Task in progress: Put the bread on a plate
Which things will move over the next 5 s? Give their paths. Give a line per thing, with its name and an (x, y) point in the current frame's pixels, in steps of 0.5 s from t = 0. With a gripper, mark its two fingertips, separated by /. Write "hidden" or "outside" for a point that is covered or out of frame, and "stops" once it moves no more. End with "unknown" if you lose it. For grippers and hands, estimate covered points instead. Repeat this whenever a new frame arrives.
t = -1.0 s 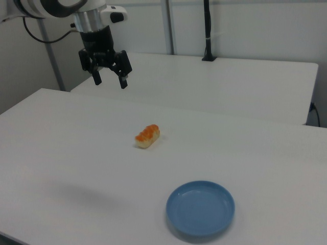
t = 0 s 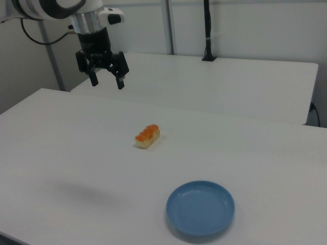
orange-topped bread roll: (148, 136) (148, 136) (148, 136) (148, 136) (148, 136) (148, 136) (148, 136) (147, 136) (147, 136) (148, 129) (151, 116)
gripper: (122, 88)/(99, 86) (123, 94)/(99, 91) (123, 94)/(100, 92) (126, 96)/(103, 93) (136, 108)/(116, 103) (142, 119)/(125, 113) (150, 125)/(133, 121) (154, 132)/(137, 128) (157, 139)/(141, 135) (150, 140)/(143, 138) (154, 119)/(147, 117)

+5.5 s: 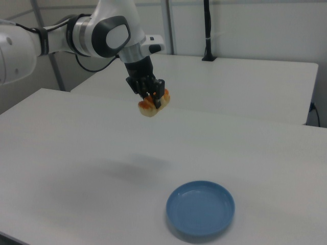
orange-topped bread roll: (154, 103) (173, 132) (191, 162) (195, 188) (195, 201) stops
gripper: (159, 107)/(150, 105) (180, 128)/(170, 125) (200, 166)/(189, 163) (199, 196)/(189, 191) (205, 206)/(191, 199) (211, 204)/(188, 193) (179, 134)/(155, 124) (130, 92)/(111, 84) (129, 90)/(107, 87) (130, 92)/(108, 90) (127, 89)/(104, 87)

